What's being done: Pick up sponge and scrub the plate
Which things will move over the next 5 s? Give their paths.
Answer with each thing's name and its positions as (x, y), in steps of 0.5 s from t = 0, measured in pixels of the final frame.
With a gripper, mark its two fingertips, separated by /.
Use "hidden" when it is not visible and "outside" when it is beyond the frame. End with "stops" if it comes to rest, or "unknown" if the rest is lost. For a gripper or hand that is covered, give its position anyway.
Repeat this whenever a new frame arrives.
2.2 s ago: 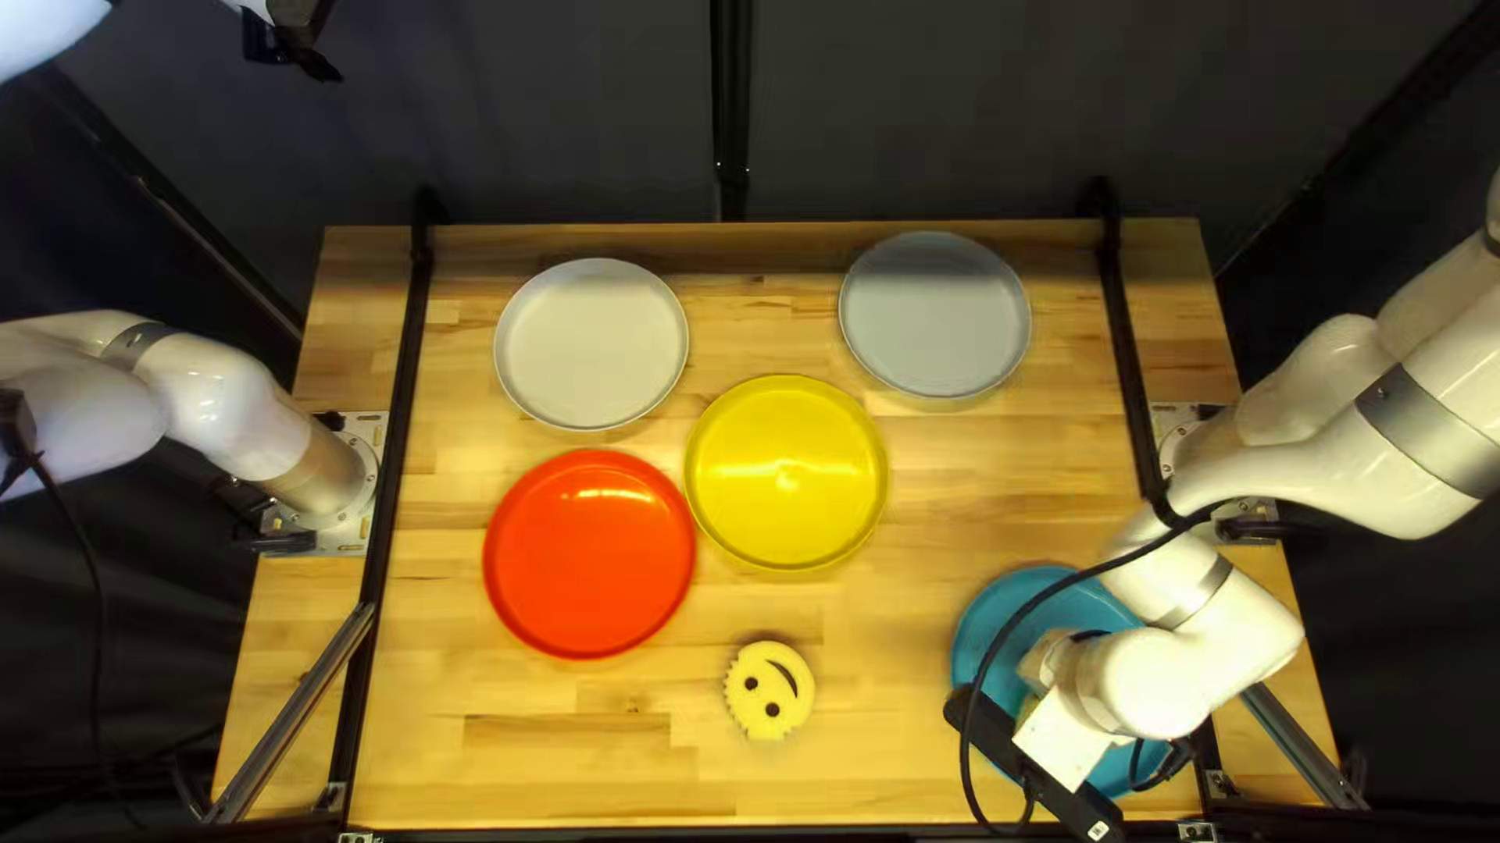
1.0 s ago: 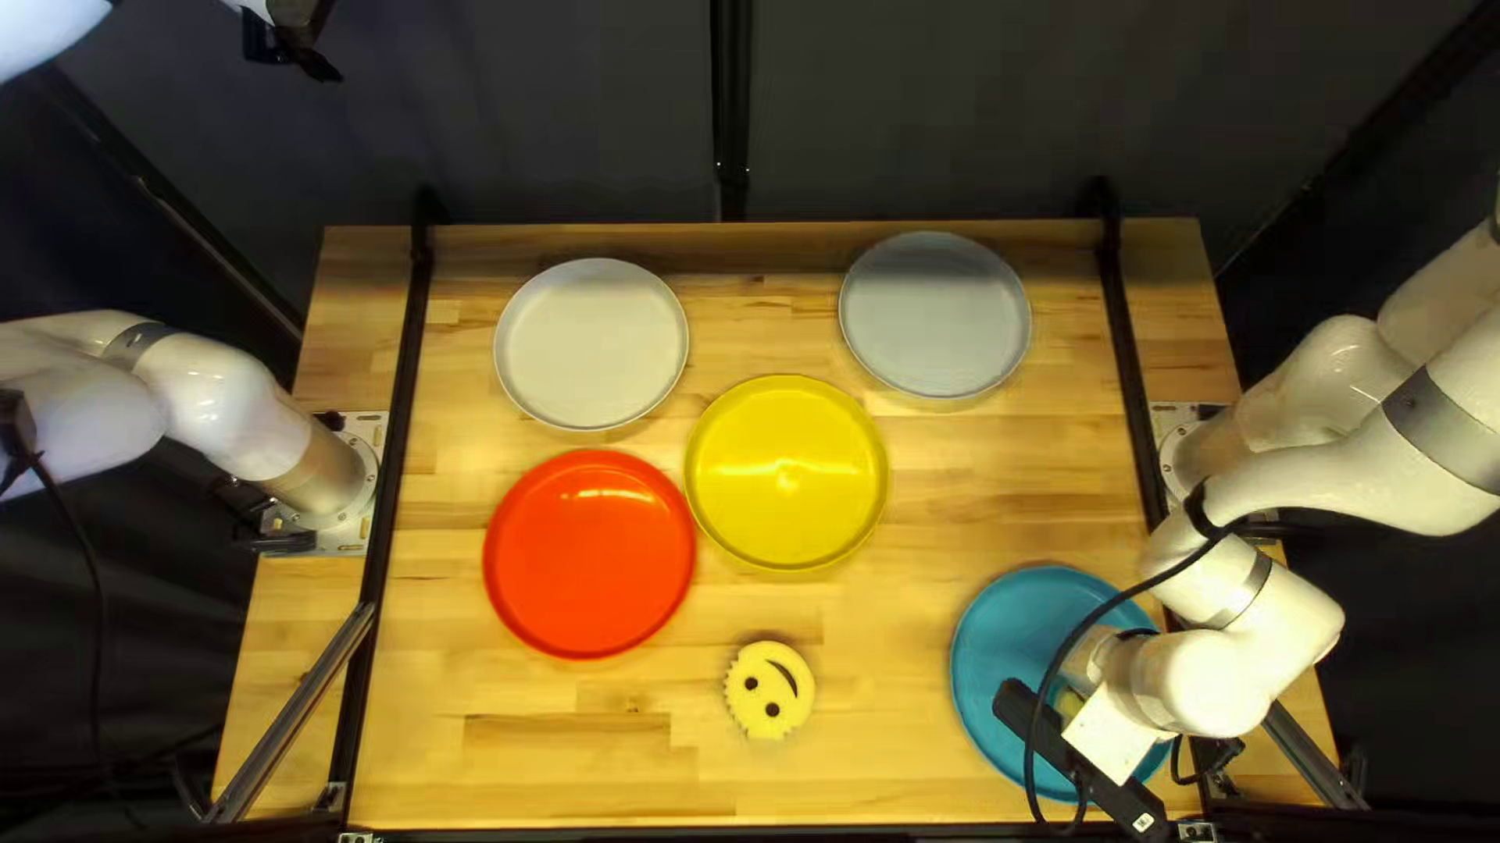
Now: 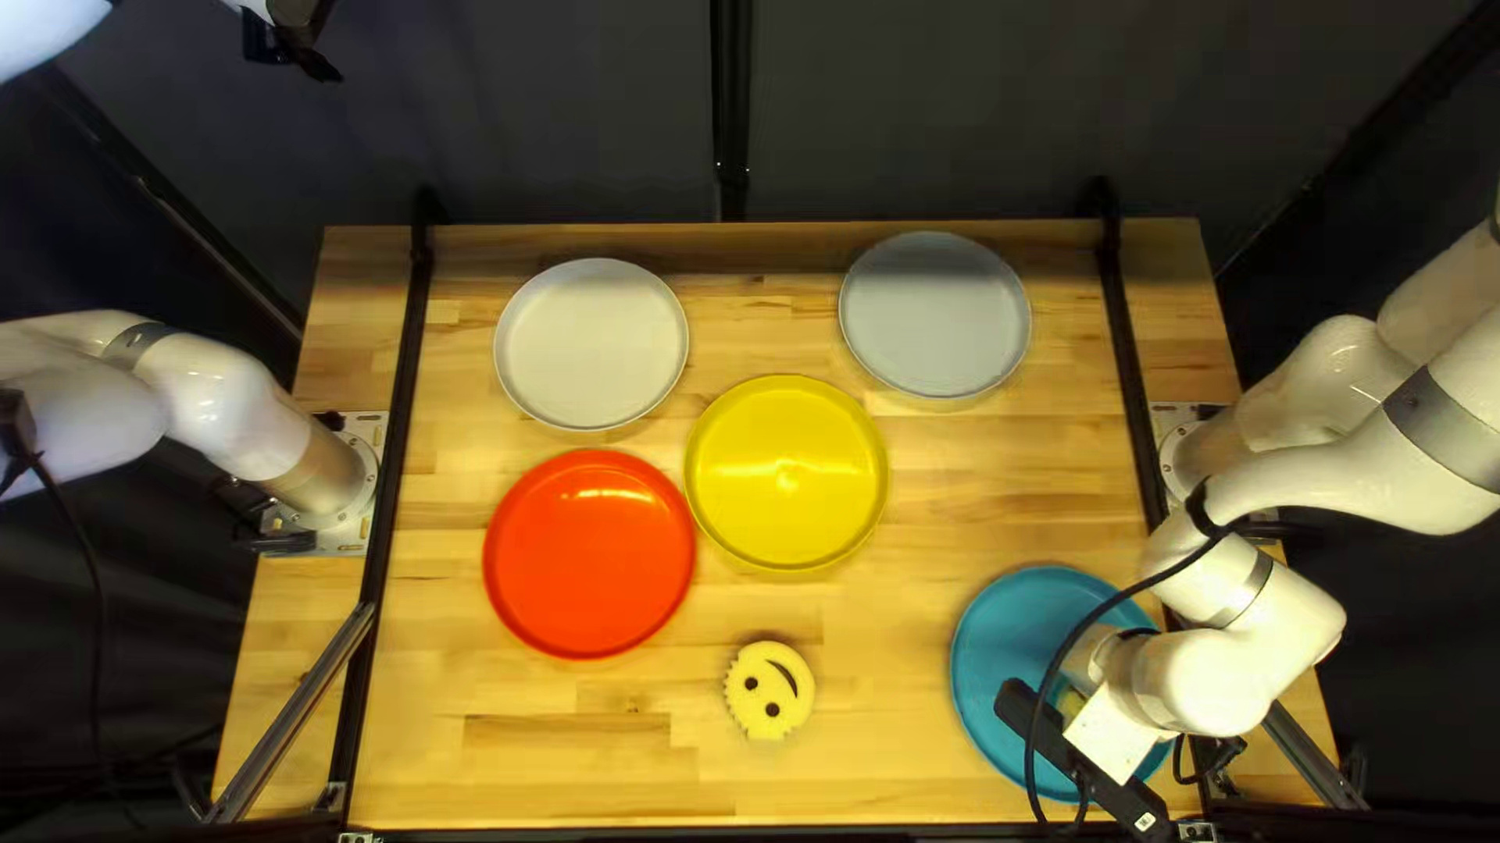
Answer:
yellow and green smiley sponge: (1092, 705) (1092, 705) (1090, 693) (1078, 686) (1062, 674) (1040, 644) (1033, 624) (1044, 624) (1049, 626) (1046, 627) (1027, 624)
right gripper: (1078, 686)/(1104, 707) (1078, 686)/(1104, 707) (1076, 674)/(1102, 695) (1064, 667)/(1089, 688) (1048, 656)/(1074, 677) (1026, 627)/(1052, 646) (1019, 608)/(1046, 627) (1030, 607)/(1058, 626) (1035, 609)/(1063, 627) (1032, 611)/(1060, 627) (1013, 607)/(1041, 624)

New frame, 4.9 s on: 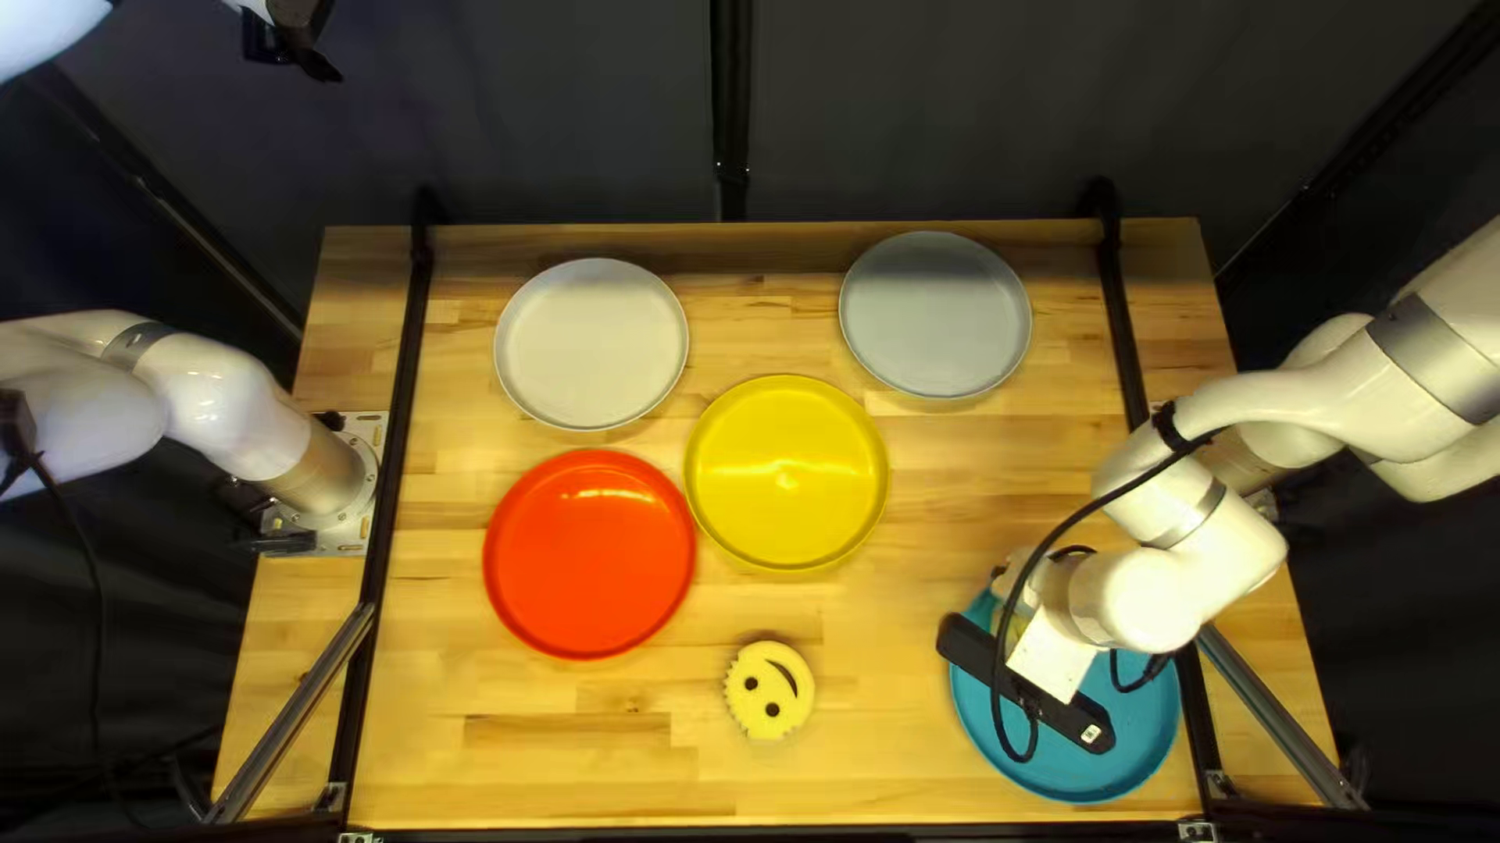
yellow and green smiley sponge: (1029, 625) (1020, 618) (1020, 618) (1046, 623) (1082, 638) (1086, 650) (1050, 653) (1023, 615) (996, 576) (969, 538) (927, 515)
right gripper: (1015, 609)/(1043, 625) (1006, 602)/(1034, 618) (1008, 602)/(1036, 618) (1033, 607)/(1061, 623) (1068, 621)/(1097, 638) (1072, 634)/(1101, 650) (1038, 637)/(1066, 653) (1011, 598)/(1039, 614) (984, 558)/(1012, 575) (957, 519)/(985, 535) (915, 499)/(943, 515)

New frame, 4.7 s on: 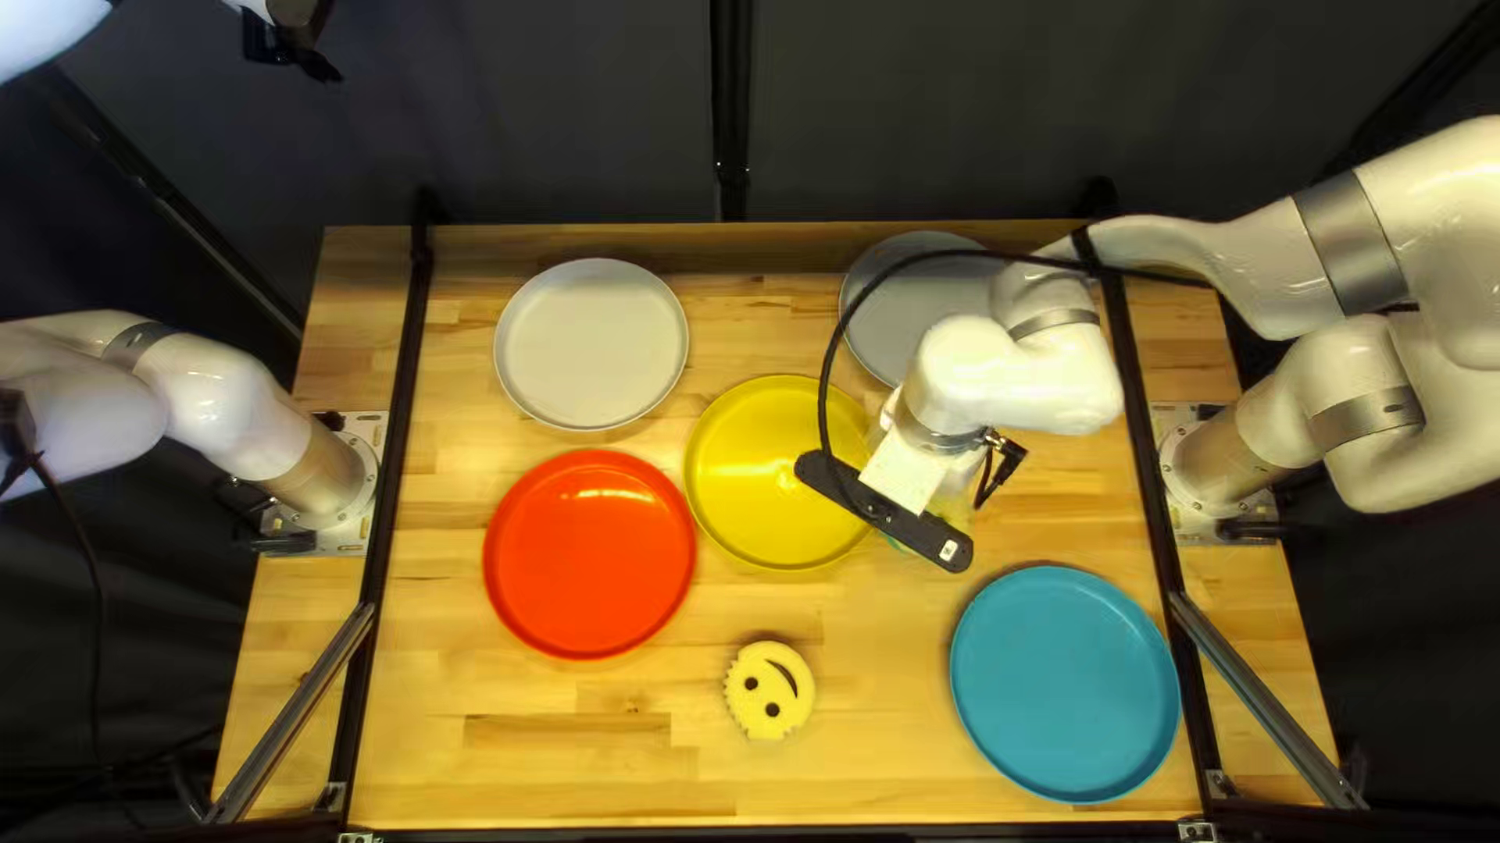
yellow and green smiley sponge: (928, 515) (926, 515) (884, 471) (860, 477) (837, 482) (827, 467) (827, 439) (829, 432) (834, 472) (815, 448) (803, 427)
right gripper: (916, 499)/(945, 515) (914, 499)/(942, 515) (874, 452)/(900, 468) (849, 457)/(874, 474) (823, 462)/(847, 480) (814, 447)/(838, 466) (816, 421)/(839, 439) (816, 413)/(840, 432) (820, 450)/(843, 469) (801, 427)/(825, 445) (789, 406)/(812, 425)

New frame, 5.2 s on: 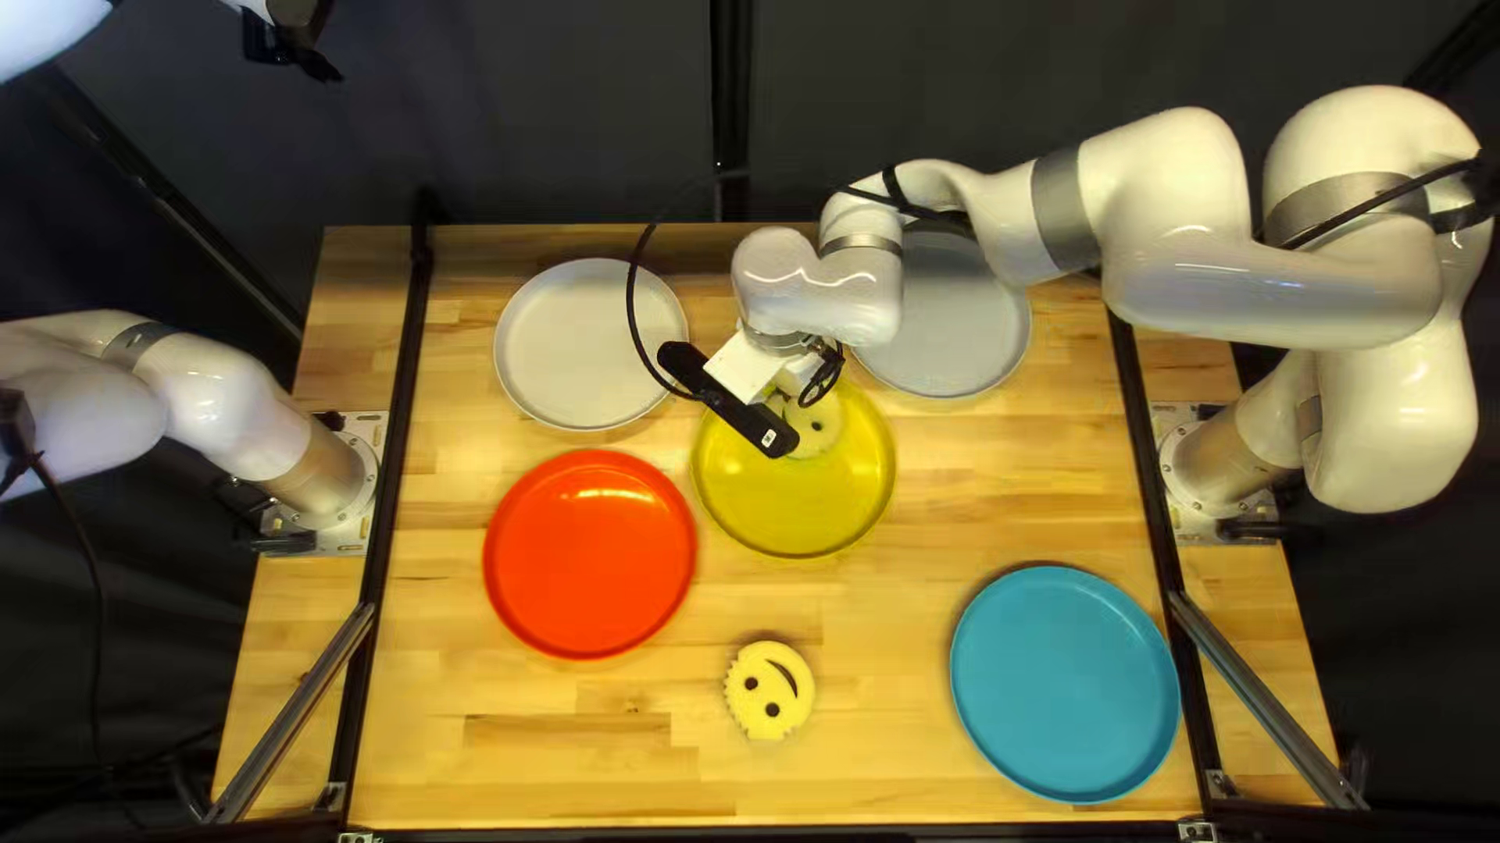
yellow and green smiley sponge: (802, 421) (805, 461) (799, 456) (790, 441) (780, 425) (774, 446) (771, 476) (758, 451) (757, 387) (764, 308) (767, 293)
right gripper: (787, 400)/(811, 419) (791, 439)/(815, 458) (785, 435)/(808, 454) (776, 420)/(799, 438) (766, 404)/(790, 423) (759, 427)/(782, 446) (752, 460)/(775, 478) (737, 432)/(760, 451) (742, 362)/(766, 380) (750, 286)/(773, 303) (752, 273)/(777, 290)

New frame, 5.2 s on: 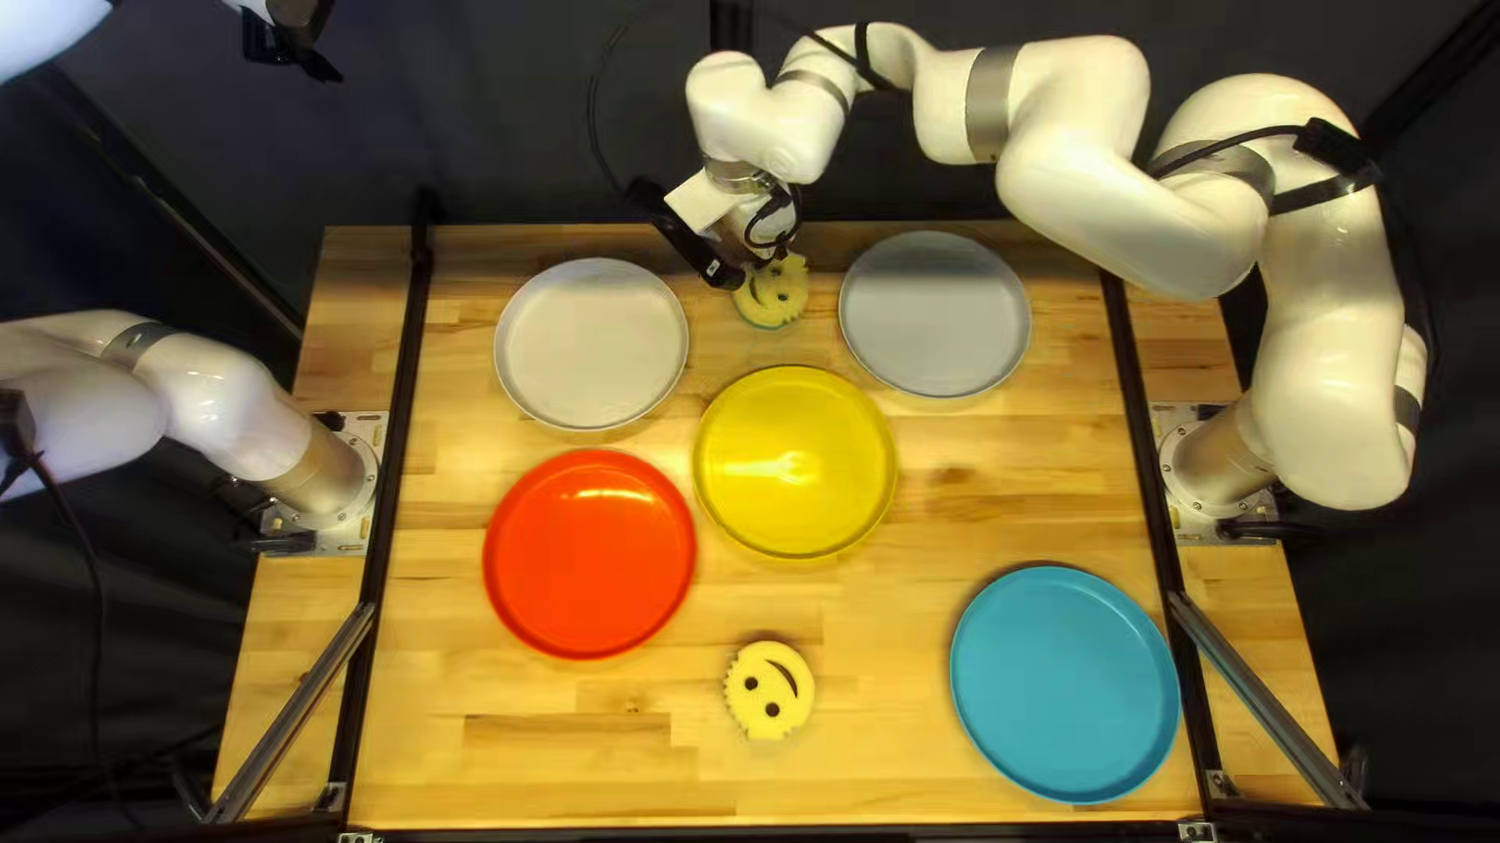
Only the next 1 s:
right gripper: (752, 269)/(778, 286) (755, 251)/(823, 295) (877, 237)/(935, 283)

